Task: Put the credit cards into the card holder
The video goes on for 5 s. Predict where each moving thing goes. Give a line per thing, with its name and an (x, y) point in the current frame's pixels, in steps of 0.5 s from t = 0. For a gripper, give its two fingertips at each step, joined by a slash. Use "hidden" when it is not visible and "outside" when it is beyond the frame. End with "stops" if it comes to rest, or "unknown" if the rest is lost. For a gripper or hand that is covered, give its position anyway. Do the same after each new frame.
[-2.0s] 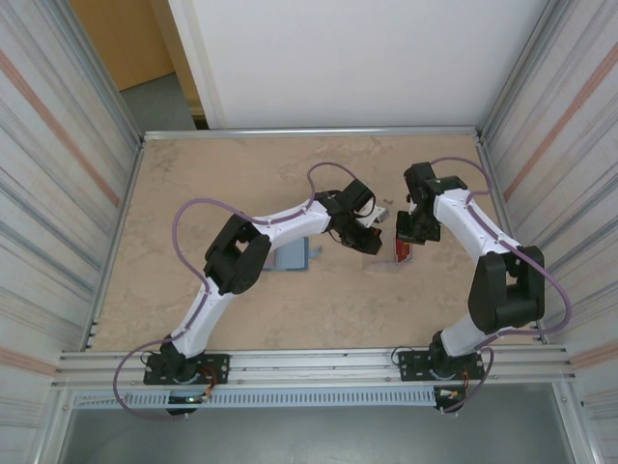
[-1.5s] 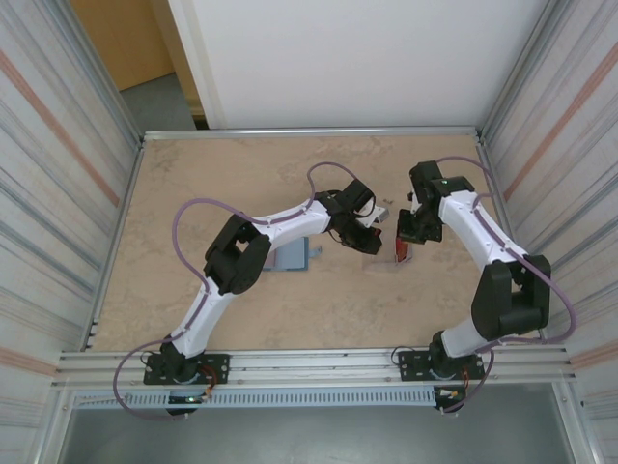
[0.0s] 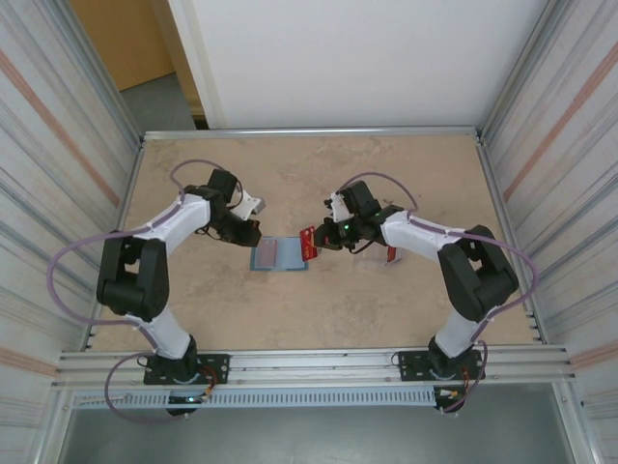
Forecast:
red credit card: (308, 243) (298, 247) (288, 252) (284, 253) (283, 252) (282, 250) (280, 251) stops
robot's left gripper: (259, 243)/(259, 243) (265, 254)/(266, 254) (265, 257)/(265, 257) (265, 257)/(265, 257) (265, 257)/(265, 257) (265, 257)/(265, 257) (265, 257)/(265, 257) (263, 246)/(265, 246) (254, 252)/(255, 252) (258, 257)/(259, 257) (260, 257)/(260, 257)
robot's right gripper: (313, 243)/(313, 243) (297, 244)/(297, 244) (290, 251)/(290, 251) (289, 253)/(289, 253) (288, 251)/(288, 251) (287, 251)/(287, 251) (285, 252)/(285, 252) (283, 253)/(283, 253) (282, 252)/(283, 253) (281, 251)/(286, 253) (277, 253)/(282, 254)

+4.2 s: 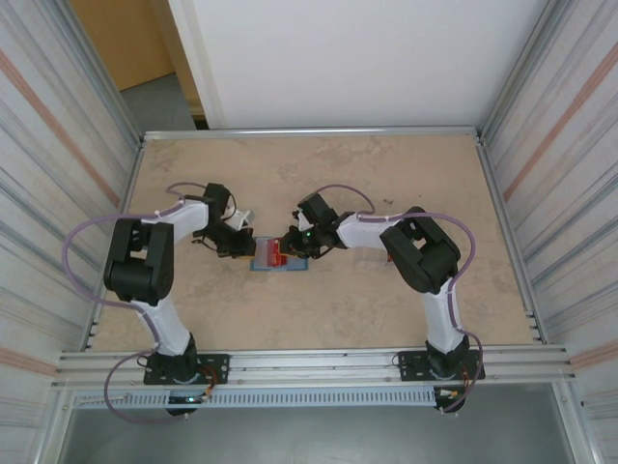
robot's right gripper: (281, 252)/(285, 253) (280, 252)/(285, 253) (275, 253)/(281, 254) (273, 253)/(281, 254) (276, 249)/(287, 250) (289, 249)/(289, 249) (282, 254)/(282, 254) (281, 254)/(281, 254) (276, 252)/(276, 252) (276, 254)/(276, 254) (294, 258)/(294, 258)

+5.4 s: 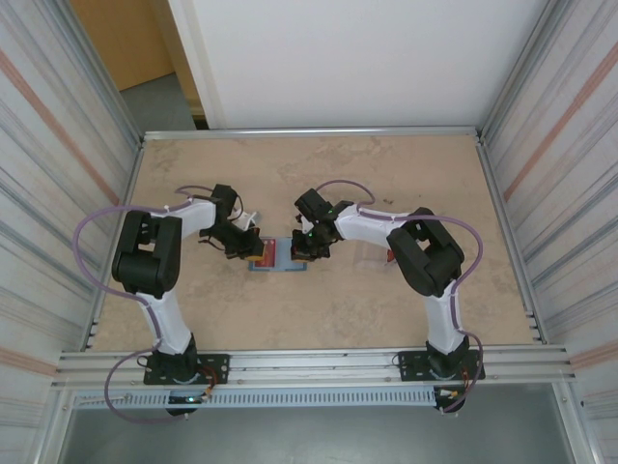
robot's left gripper: (264, 257)/(265, 257) (264, 257)/(265, 257) (264, 257)/(265, 257) (265, 257)/(265, 257) (265, 257)/(265, 257) (265, 257)/(265, 257) (265, 257)/(266, 257) (273, 251)/(273, 251) (277, 255)/(277, 255) stops
robot's right gripper: (295, 259)/(295, 259) (290, 258)/(290, 258) (284, 254)/(284, 254) (290, 253)/(290, 253) (295, 261)/(295, 261) (289, 259)/(289, 259) (284, 258)/(284, 258) (284, 258)/(284, 258) (284, 258)/(284, 258) (285, 254)/(285, 254) (292, 238)/(292, 238)

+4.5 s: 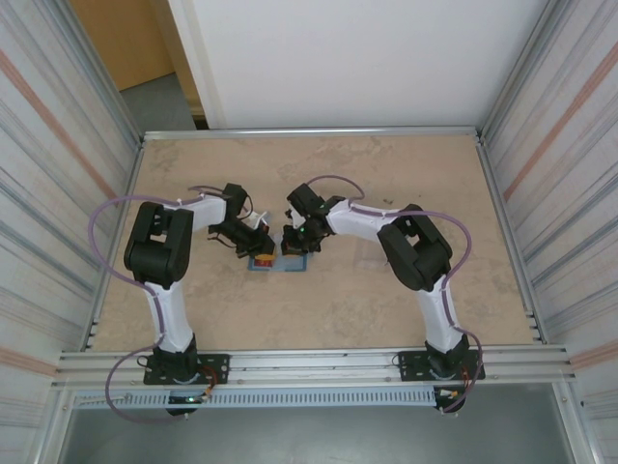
robot's left gripper: (275, 257)/(275, 257) (275, 257)/(275, 257) (274, 256)/(274, 256) (265, 242)/(267, 241) (239, 236)/(244, 234) (237, 233)/(242, 231) (247, 247)/(250, 246) (264, 263)/(266, 262) (275, 261)/(276, 261) (258, 241)/(273, 243) (285, 221)/(293, 224)
robot's right gripper: (285, 254)/(285, 254) (291, 238)/(291, 238) (285, 245)/(285, 245) (279, 246)/(279, 246) (268, 245)/(268, 245) (255, 251)/(255, 251) (271, 245)/(271, 245) (327, 226)/(340, 227) (387, 235)/(408, 239) (394, 244)/(415, 246) (394, 242)/(411, 245)

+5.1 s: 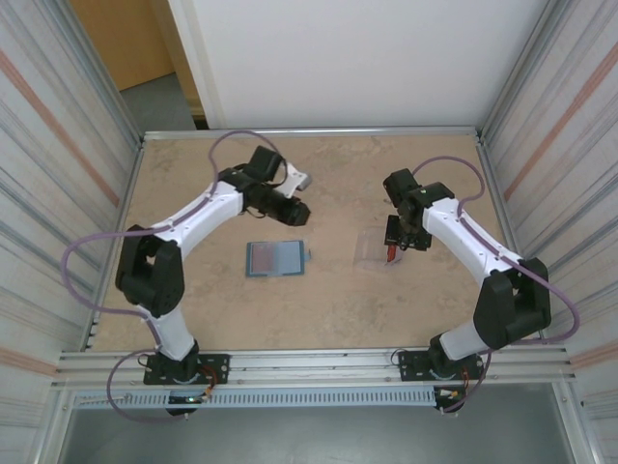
robot's left gripper: (303, 218)/(309, 220) (372, 227)/(373, 227) (378, 237)/(378, 237) (372, 247)/(372, 247) stops

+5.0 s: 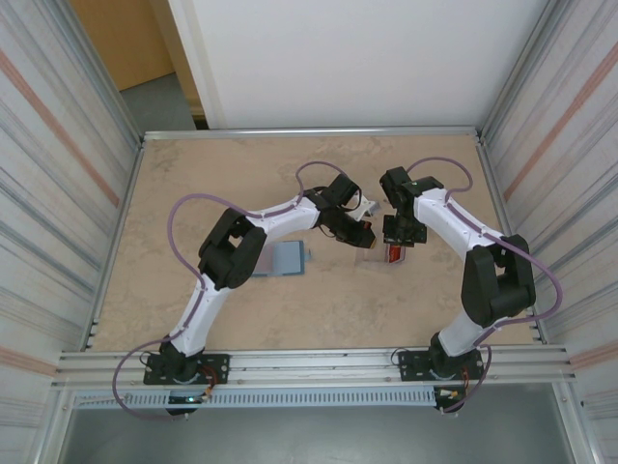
red credit card: (395, 248) (395, 248) (395, 247) (395, 246) (401, 234) (364, 209) (337, 196) (324, 193) (325, 194) (316, 206) (295, 233)
robot's left gripper: (373, 248)/(373, 248) (373, 248)/(373, 248) (373, 248)/(373, 248) (373, 248)/(373, 248) (365, 240)/(366, 240) (319, 185)/(328, 188) (313, 190)/(314, 193) (318, 199)/(318, 199) (318, 200)/(318, 200) (285, 186)/(285, 186) (253, 242)/(253, 242)
robot's right gripper: (399, 244)/(401, 244) (400, 243)/(400, 243) (401, 242)/(401, 242) (400, 241)/(400, 241) (407, 229)/(407, 229) (379, 200)/(379, 200) (339, 196)/(339, 196) (334, 193)/(334, 193) (328, 197)/(329, 197) (331, 198)/(331, 198) (300, 233)/(300, 233)

